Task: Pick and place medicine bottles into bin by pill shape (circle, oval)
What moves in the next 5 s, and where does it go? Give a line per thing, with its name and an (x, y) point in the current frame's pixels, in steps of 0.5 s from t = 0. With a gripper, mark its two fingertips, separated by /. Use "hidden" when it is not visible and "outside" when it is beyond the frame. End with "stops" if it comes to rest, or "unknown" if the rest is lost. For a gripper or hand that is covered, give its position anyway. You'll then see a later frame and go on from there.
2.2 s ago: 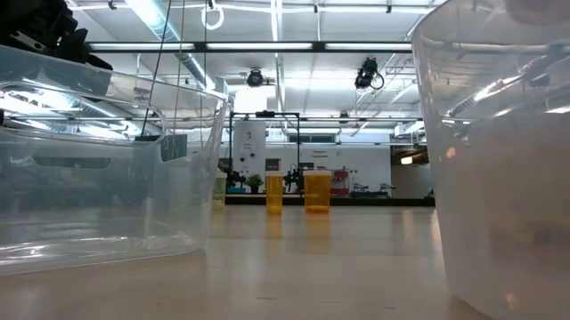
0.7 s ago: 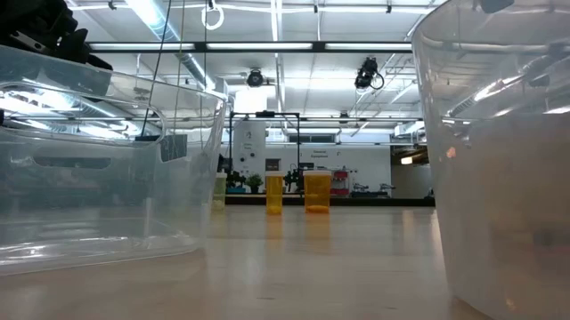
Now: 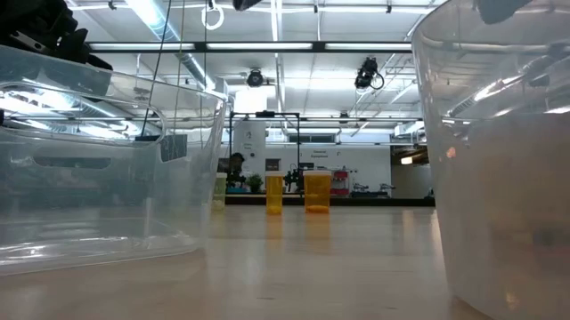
robot's right gripper: outside outside (437, 64)/(449, 93) (353, 109)/(369, 118) (322, 137)/(338, 137) (313, 150)/(331, 149) (306, 153)/(328, 154) (305, 171)/(328, 171) (304, 186)/(326, 185) (307, 186)/(324, 185) (309, 186)/(324, 185)

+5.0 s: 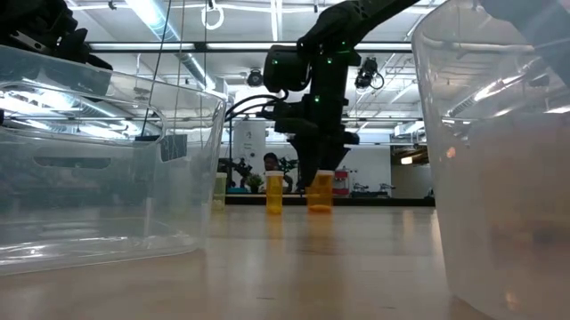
wide amber pill bottle: (320, 191) (325, 176) (330, 171) (334, 166) (335, 119) (337, 71) (353, 32) (407, 13) (481, 21) (540, 101) (545, 153)
robot's right gripper: (309, 186)/(324, 185) (313, 169)/(327, 170) (318, 163)/(332, 164) (321, 158)/(335, 161) (313, 130)/(328, 137) (300, 48)/(317, 72) outside/(353, 34) outside outside/(450, 8) outside/(507, 58) (539, 73)/(536, 123)

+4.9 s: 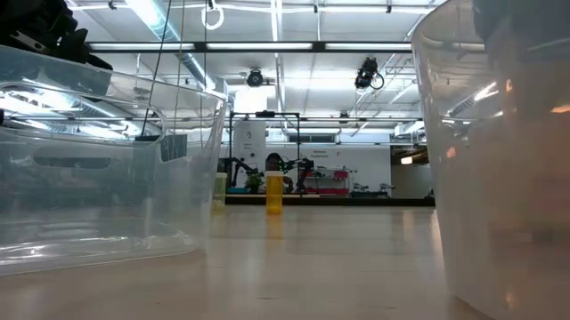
wide amber pill bottle: (545, 151) (545, 161) (545, 169) (545, 170) (545, 173) (545, 174) (543, 181) (539, 189) stops
robot's right gripper: (536, 61)/(534, 115) (510, 71)/(513, 120) (514, 86)/(515, 132) (514, 89)/(515, 133) (541, 107)/(535, 140) (531, 108)/(527, 140) (535, 103)/(529, 142) (513, 80)/(513, 124) outside/(485, 54) outside outside

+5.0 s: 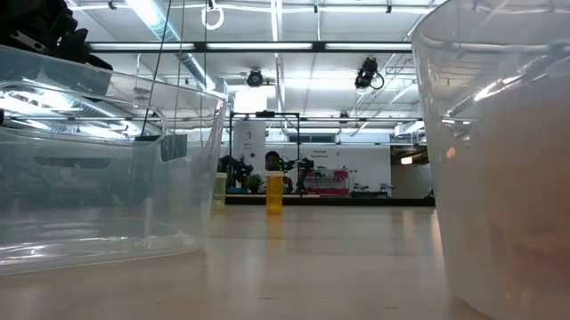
robot's right gripper: outside outside (420, 13)/(417, 27) (438, 36)/(437, 39) (432, 68)/(432, 68) (431, 68)/(431, 68) (432, 76)/(432, 76) (433, 76)/(433, 76) (433, 77)/(433, 77) (432, 49)/(432, 49) (449, 32)/(448, 33)

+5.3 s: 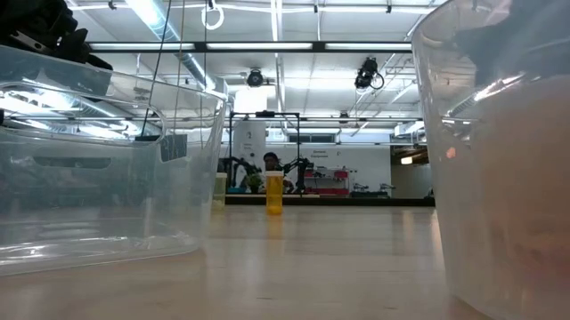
robot's left gripper: (83, 34)/(41, 6) (84, 35)/(41, 6) (84, 34)/(41, 6) (109, 20)/outside (122, 21)/outside (136, 35)/(117, 12) (147, 53)/(137, 33) (159, 97)/(158, 84) (156, 123)/(163, 113) (162, 145)/(174, 137) (163, 155)/(174, 149)
robot's right gripper: (448, 39)/(448, 40) (444, 68)/(443, 69) stops

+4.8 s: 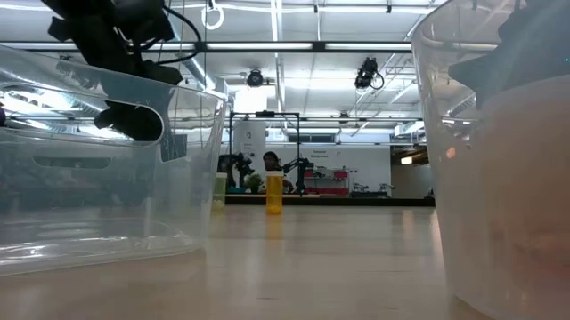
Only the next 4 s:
small pale green pill bottle: hidden hidden hidden hidden hidden hidden (204, 150) (233, 105) (244, 74)
robot's left gripper: (160, 152)/(172, 146) (163, 159)/(175, 155) (176, 172)/(188, 172) (178, 184)/(189, 186) (185, 183)/(194, 185) (185, 184)/(190, 184) (206, 142)/(212, 141) (236, 95)/(242, 91) (241, 72)/(249, 63)

